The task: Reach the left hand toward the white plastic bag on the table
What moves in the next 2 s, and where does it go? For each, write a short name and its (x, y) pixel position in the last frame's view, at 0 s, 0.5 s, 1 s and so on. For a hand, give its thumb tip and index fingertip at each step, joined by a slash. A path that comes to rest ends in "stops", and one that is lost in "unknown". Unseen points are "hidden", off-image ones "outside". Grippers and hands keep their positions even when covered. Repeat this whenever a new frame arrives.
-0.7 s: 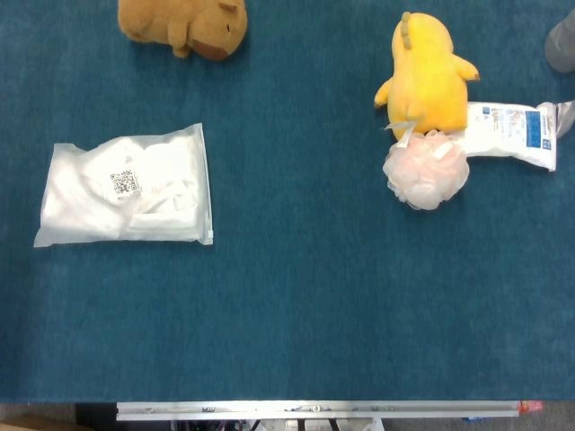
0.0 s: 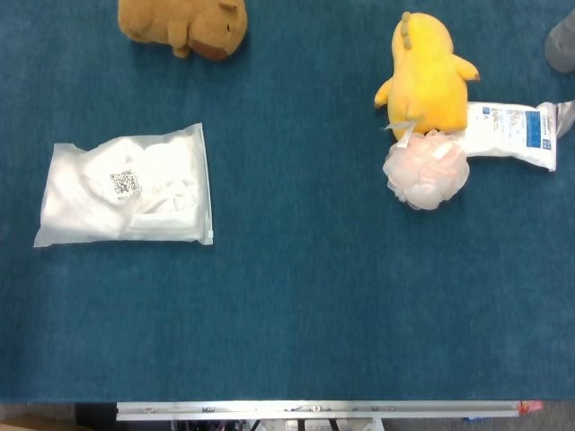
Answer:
left hand: outside (27, 232)/(26, 229) (87, 240)/(84, 237) (183, 272)/(181, 269) (206, 275)/(203, 272)

